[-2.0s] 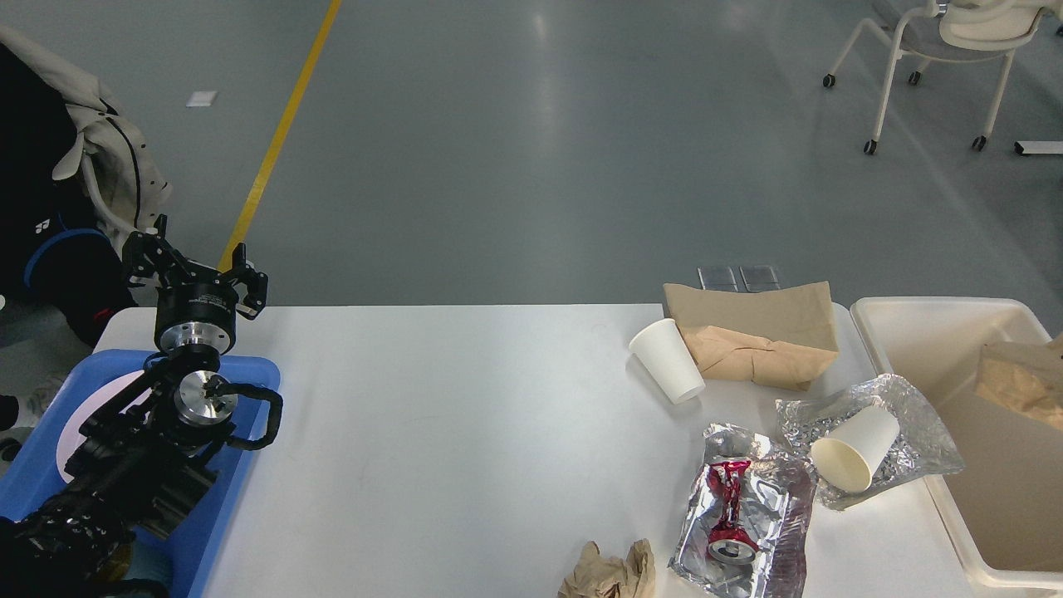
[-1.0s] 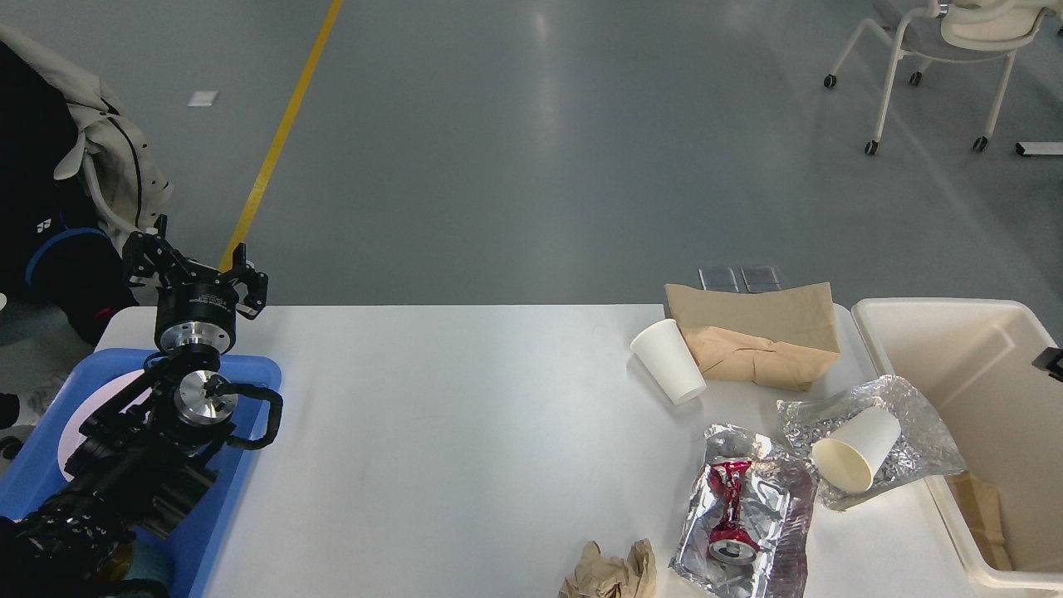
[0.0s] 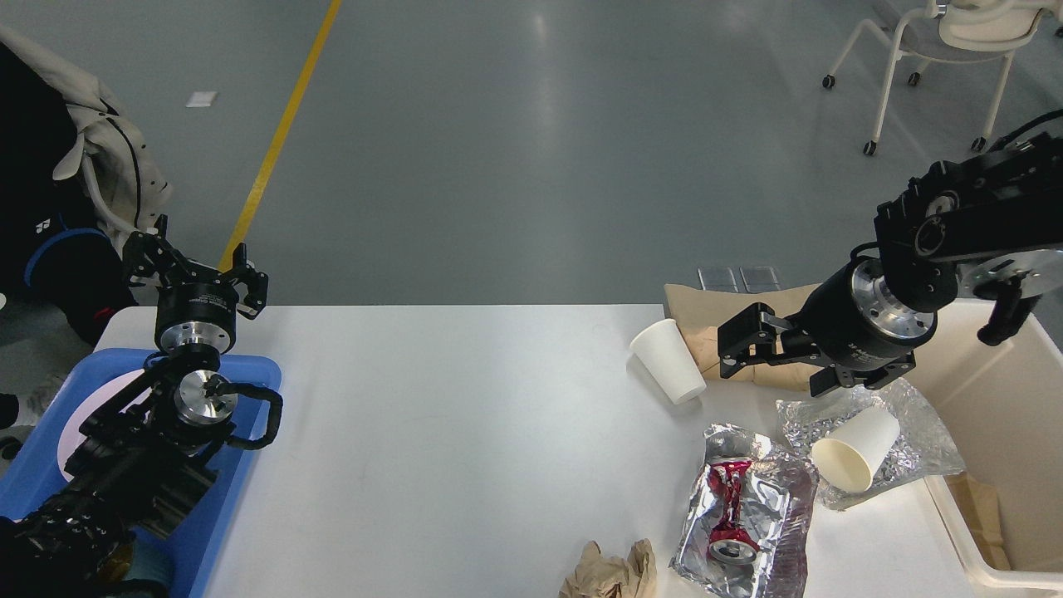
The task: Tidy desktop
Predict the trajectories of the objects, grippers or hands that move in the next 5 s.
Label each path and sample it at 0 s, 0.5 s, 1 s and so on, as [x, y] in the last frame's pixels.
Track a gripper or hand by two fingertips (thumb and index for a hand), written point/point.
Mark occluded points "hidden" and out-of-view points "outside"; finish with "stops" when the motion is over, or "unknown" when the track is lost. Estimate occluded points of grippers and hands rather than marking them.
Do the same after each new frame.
brown paper bag: [754, 336] [754, 336] [754, 336] [754, 336] [755, 336] [757, 338] [757, 335] [754, 308] [714, 235] [683, 347] [778, 351]
robot's right gripper: [724, 365]/[806, 383] [754, 322]/[827, 349] [780, 336]/[805, 399] [763, 307]/[765, 364] [761, 333]/[759, 366] [767, 366]/[767, 366] [775, 366]/[775, 366] [792, 307]/[792, 307] [755, 202]/[755, 202] [700, 335]/[700, 335] [850, 283]/[850, 283]

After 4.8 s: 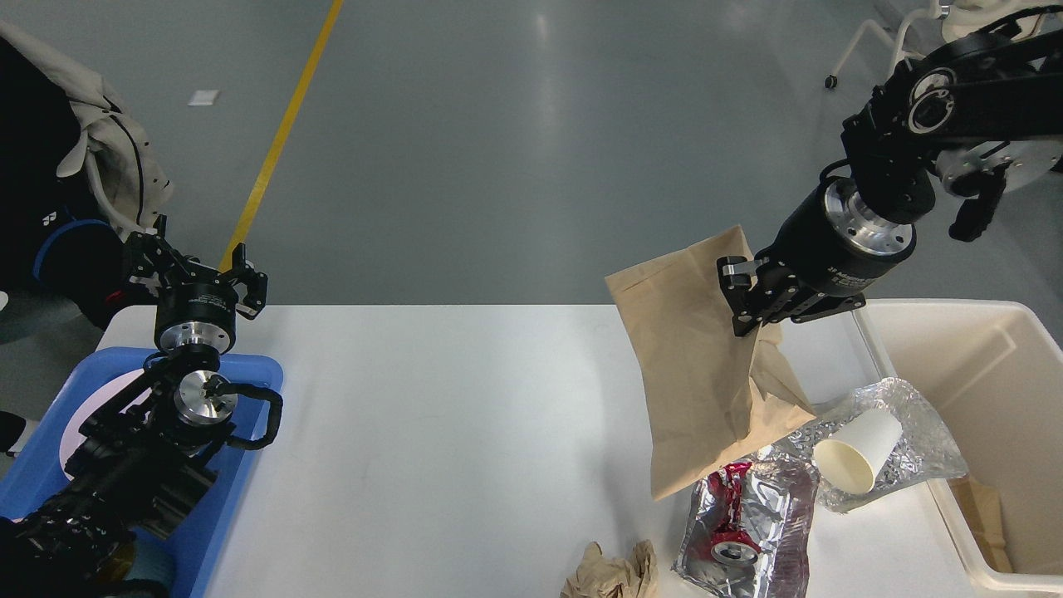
brown paper bag: [703, 360] [936, 331] [1012, 392] [982, 457] [967, 472] stops
white paper cup: hidden [761, 349] [756, 349] [735, 349] [707, 351] [700, 352] [713, 350] [737, 349] [741, 349] [733, 349] [721, 350]
human hand: outside [8, 206]/[2, 218] [35, 188]/[24, 205] [54, 174]/[40, 194] [41, 184]/[28, 204] [13, 204]/[5, 217] outside outside outside outside outside
robot's right gripper: [784, 303]/[784, 303] [974, 286]/[974, 286] outside outside [967, 296]/[1014, 351] [701, 289]/[776, 310] [675, 381]/[758, 382] [687, 342]/[761, 356] [712, 311]/[773, 332] [731, 330]/[787, 355] [701, 340]/[756, 357]

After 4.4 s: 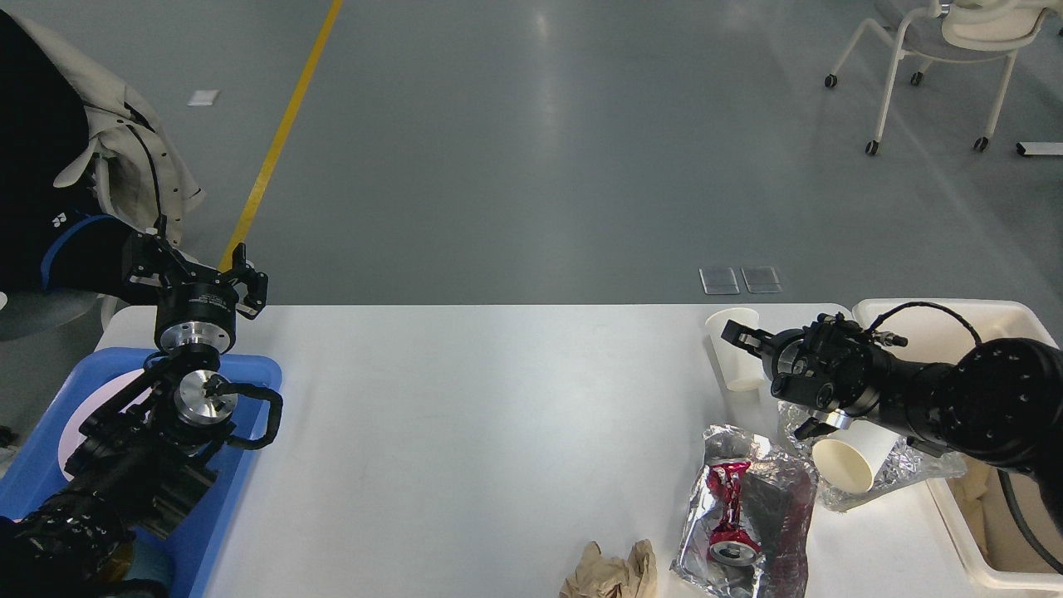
white paper cup: [736, 349] [724, 350] [711, 351] [704, 352] [704, 353] [699, 352] [703, 338] [731, 295] [738, 259] [694, 285] [803, 286]
robot's right gripper: [742, 329]/[800, 354] [700, 339]/[754, 359] [686, 352]/[740, 367] [689, 356]/[727, 367] [696, 368]/[724, 376] [708, 373]/[708, 373] [707, 350]/[707, 350] [745, 289]/[745, 289] [754, 241]/[754, 241] [705, 336]/[705, 336] [822, 275]/[822, 275]

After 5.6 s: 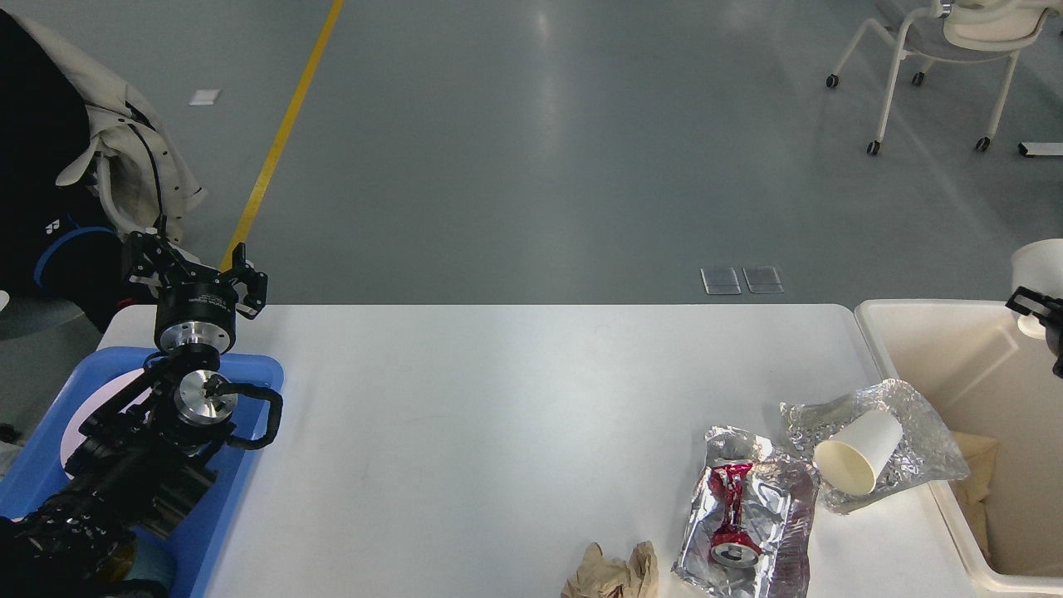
white paper cup: [1043, 286] [1030, 369] hidden hidden hidden hidden hidden hidden hidden hidden hidden
robot's right gripper: [1061, 307]/[1061, 307] [1035, 405]/[1035, 405] [1004, 432]/outside [1004, 425]/outside [912, 230]/[972, 268] [664, 274]/[740, 291] [644, 322]/[722, 338] [680, 294]/[756, 321] [757, 353]/[825, 390] [877, 456]/[944, 508] [877, 465]/[916, 529]

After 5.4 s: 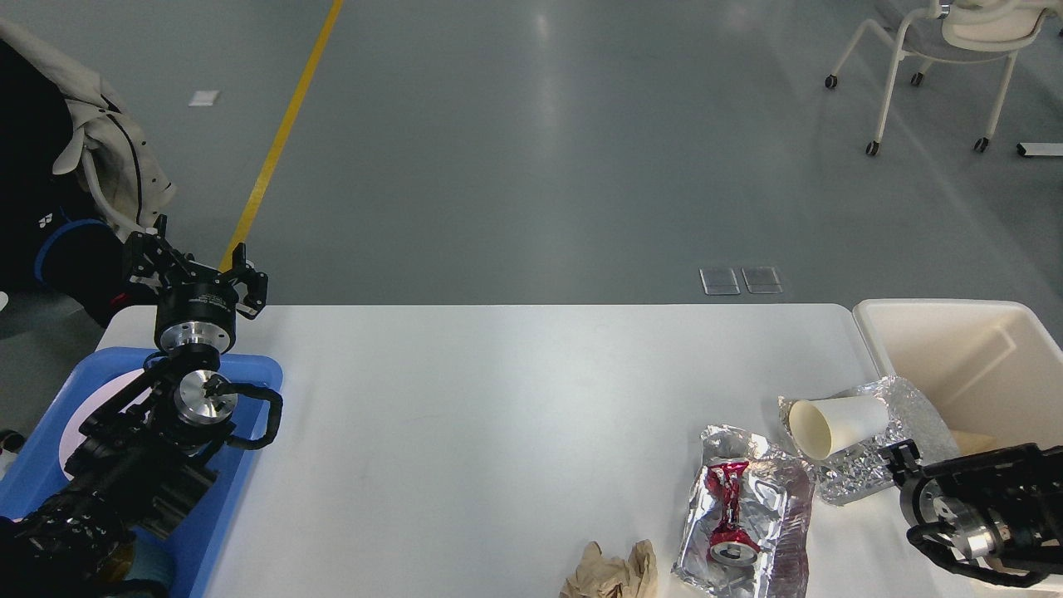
white paper cup: [837, 425] [852, 452] [864, 431] [783, 312] [674, 276] [637, 357] [778, 352] [956, 352] [953, 395] hidden hidden
crinkled silver foil sheet: [870, 437] [874, 453] [886, 432] [805, 305] [697, 257] [667, 334] [810, 336] [992, 347] [972, 402] [930, 403] [926, 399]
robot's right gripper: [898, 480]/[914, 512] [904, 498]/[904, 498] [922, 488]/[922, 488] [908, 338]/[908, 338] [716, 248]/[716, 248] [699, 313]/[699, 313] [892, 264]/[892, 264] outside [1016, 384]/outside [1011, 402]/outside [852, 362]/[925, 391]

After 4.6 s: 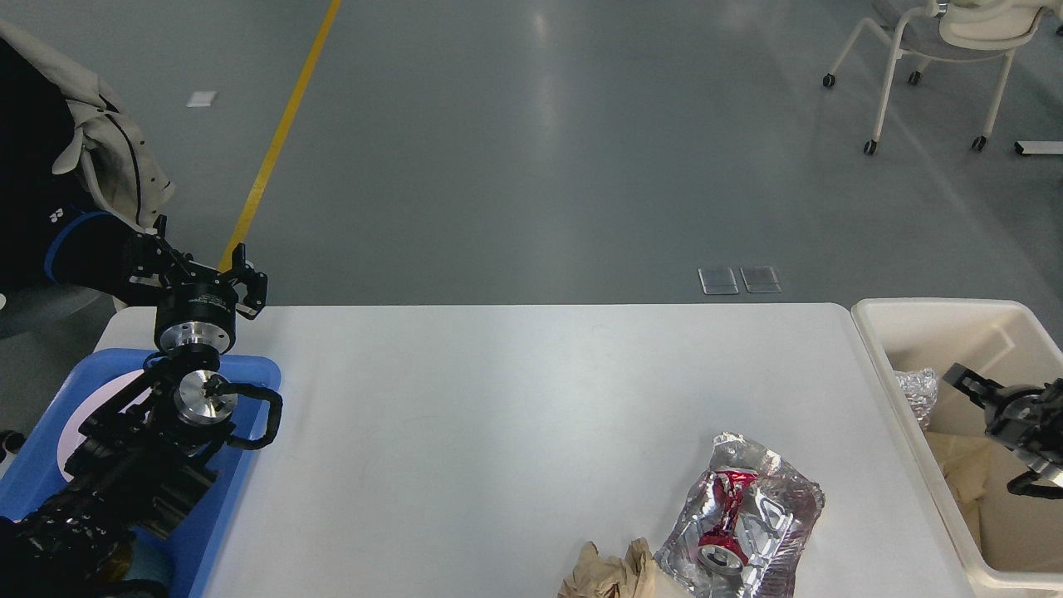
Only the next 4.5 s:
shiny silver foil pouch: [742, 525] [742, 525] [742, 525] [742, 525] [742, 525] [746, 526] [763, 530] [780, 371] [720, 348] [869, 345]
crushed red can: [728, 523] [728, 523] [728, 523] [728, 523] [728, 523] [731, 524] [752, 530] [765, 371] [695, 344] [834, 344]
robot's right gripper: [979, 381]/[1047, 423] [816, 342]/[891, 366] [687, 386]/[765, 408] [808, 467]/[885, 503] [789, 524]/[854, 571] [804, 551]/[804, 551] [815, 551]/[815, 551] [864, 391]/[864, 391] [737, 354]/[737, 354] [920, 338]/[920, 338]

